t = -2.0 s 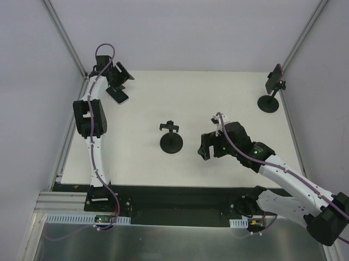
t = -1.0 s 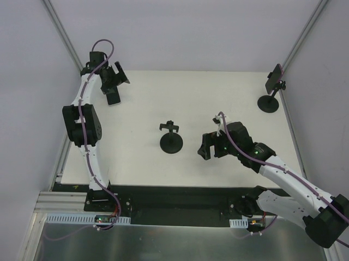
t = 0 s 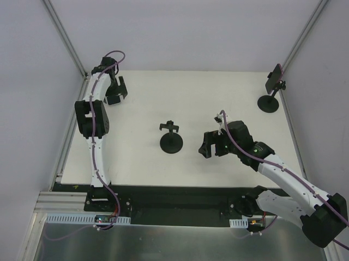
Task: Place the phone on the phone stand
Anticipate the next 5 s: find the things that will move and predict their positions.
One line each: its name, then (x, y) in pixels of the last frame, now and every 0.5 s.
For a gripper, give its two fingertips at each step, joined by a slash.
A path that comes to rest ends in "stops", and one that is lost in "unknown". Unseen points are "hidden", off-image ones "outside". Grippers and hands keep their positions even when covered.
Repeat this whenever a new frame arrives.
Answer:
black smartphone: (113, 96) (113, 96) (113, 96) (114, 110) (122, 129) (124, 134) (125, 136) (125, 139) (127, 133) (133, 132) (148, 144)
robot's left gripper: (107, 101)/(123, 97) (108, 104)/(123, 101) (108, 101)/(120, 99) (110, 111)/(121, 109) (117, 137)/(132, 135) (118, 132)/(135, 131) (123, 132)/(131, 131) (122, 140)/(133, 137) (121, 131)/(131, 125) (127, 132)/(133, 124) (130, 135)/(134, 126)
robot's right gripper: (199, 150)/(215, 146) (201, 151)/(216, 147) (202, 150)/(217, 146) (203, 151)/(218, 147) (206, 154)/(221, 150) (208, 156)/(223, 151) (208, 157)/(223, 152) (197, 168)/(212, 161) (172, 166)/(187, 154) (136, 147)/(153, 136) (136, 140)/(137, 140)

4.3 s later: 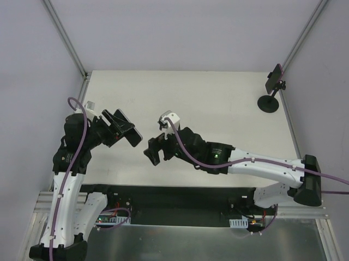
black smartphone: (128, 128) (143, 140) (158, 151) (173, 166) (180, 175) (176, 168) (175, 163) (175, 160) (180, 156) (192, 155) (197, 155)
robot's left gripper: (126, 131)/(133, 124) (129, 134)/(134, 126) (131, 137)/(139, 128) (155, 142)/(162, 148) (179, 167)/(180, 175) (174, 168)/(174, 169) (171, 162)/(171, 163) (172, 160)/(172, 160) (163, 138)/(169, 153) (156, 124)/(168, 130) (159, 127)/(163, 128)
robot's right gripper: (145, 151)/(161, 139) (136, 142)/(141, 139) (157, 141)/(157, 141) (186, 172)/(186, 171) (195, 179)/(194, 179) (184, 174)/(186, 162) (179, 167)/(181, 151) (181, 156)/(181, 152) (183, 153)/(183, 152) (199, 154)/(200, 153) (202, 154)/(202, 153)

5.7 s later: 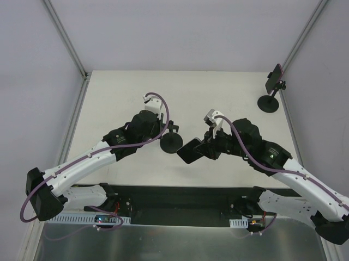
black smartphone: (191, 151) (187, 144) (181, 139) (168, 137) (166, 138) (166, 141) (164, 141) (161, 143) (160, 140) (156, 143) (151, 149)
black phone stand with empty clamp: (171, 138) (171, 138) (170, 139) (170, 144) (169, 147) (169, 150) (168, 150) (165, 150) (162, 152) (160, 153) (155, 155)
robot's left gripper: (160, 125)/(163, 125) (159, 126)/(162, 127) (160, 125)/(161, 126) (160, 131)/(160, 131) (161, 133)/(161, 134) (163, 134)/(163, 134) (159, 134)/(159, 134) (150, 136)/(150, 136) (149, 135)/(150, 135) (144, 137)/(144, 137) (137, 141)/(138, 141)
robot's right gripper: (194, 148)/(195, 147) (191, 142)/(191, 141) (184, 135)/(185, 134) (168, 139)/(168, 137) (162, 141)/(162, 140) (162, 143)/(161, 142) (162, 143)/(162, 141) (161, 143)/(162, 141) (163, 141)/(163, 139) (156, 142)/(158, 140) (150, 145)/(151, 144)

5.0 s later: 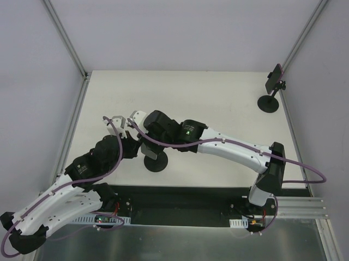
black smartphone: (151, 149) (171, 146) (178, 134) (188, 138) (190, 151) (179, 159) (162, 137) (149, 134) (152, 137) (158, 137) (160, 136)
black phone stand with empty clamp: (155, 156) (191, 122) (229, 94) (259, 97) (280, 99) (278, 96) (274, 86) (275, 88) stops
robot's left gripper: (136, 142)/(137, 142) (113, 149)/(122, 148) (133, 146)/(146, 147) (144, 142)/(157, 144) (163, 147)/(173, 159) (176, 160)/(177, 168) (164, 145)/(165, 145) (150, 139)/(151, 140) (154, 144)/(155, 144) (159, 144)/(160, 144) (162, 142)/(163, 142)
robot's right gripper: (150, 145)/(151, 144) (177, 139)/(178, 137) (179, 128)/(180, 127) (203, 124)/(204, 123) (192, 146)/(192, 145) (182, 154)/(182, 153) (185, 129)/(200, 123) (224, 79)/(242, 78) (245, 94)/(262, 92) (245, 90)/(262, 90) (246, 87)/(262, 90)

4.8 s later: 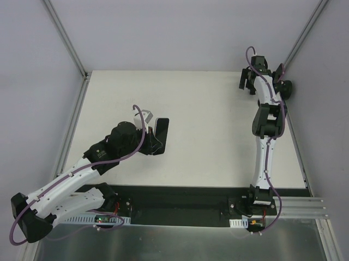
black smartphone: (160, 136) (161, 136) (161, 135) (160, 134) (160, 134) (161, 134) (162, 134) (159, 134) (149, 133) (142, 135) (142, 135)
black phone stand with empty clamp: (275, 89) (275, 89) (275, 90) (275, 90) (275, 90) (275, 89) (269, 85) (256, 83) (230, 96) (205, 116) (187, 127)
robot's left gripper: (162, 143)/(162, 143) (163, 142)/(163, 143) (162, 141)/(163, 141) (162, 141)/(163, 141) (162, 140)/(162, 141) (162, 141)/(163, 141) (164, 142)/(164, 142) (163, 140)/(164, 140) (152, 140)/(152, 140) (145, 141)/(146, 142) (144, 143)/(145, 143)
robot's right gripper: (246, 88)/(262, 91) (247, 82)/(261, 86) (248, 81)/(260, 89) (251, 84)/(257, 90) (250, 84)/(256, 88) (253, 85)/(259, 86) (247, 78)/(253, 77) (234, 77)/(239, 75) (207, 82)/(213, 82) (191, 105)/(195, 109) (182, 115)/(185, 120)

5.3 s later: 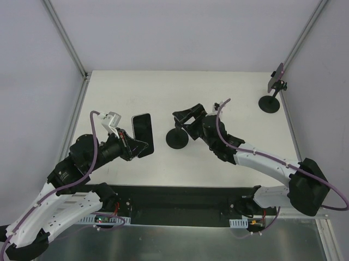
black smartphone: (143, 135) (159, 141) (176, 148) (183, 147) (189, 146) (209, 144) (222, 144) (206, 146) (186, 153) (187, 154) (188, 155)
black phone stand with empty clamp: (178, 133) (178, 133) (178, 133) (178, 133) (178, 133) (178, 133) (177, 133) (173, 138) (165, 157) stops
robot's left gripper: (147, 143)/(148, 143) (162, 145)/(162, 146) (175, 157)/(175, 157) (178, 157)/(178, 158) (180, 151)/(180, 156) (172, 127)/(186, 134) (175, 123)/(182, 125) (169, 131)/(172, 134) (159, 145)/(164, 153) (152, 148)/(157, 151) (154, 150)/(159, 152)
robot's right gripper: (174, 113)/(183, 124) (187, 137)/(201, 128) (186, 146)/(186, 135) (182, 145)/(181, 139) (180, 140)/(180, 139) (225, 137)/(226, 136) (225, 139)/(226, 138) (201, 141)/(202, 140) (184, 148)/(184, 146) (186, 149)/(186, 147) (186, 150)/(187, 148)

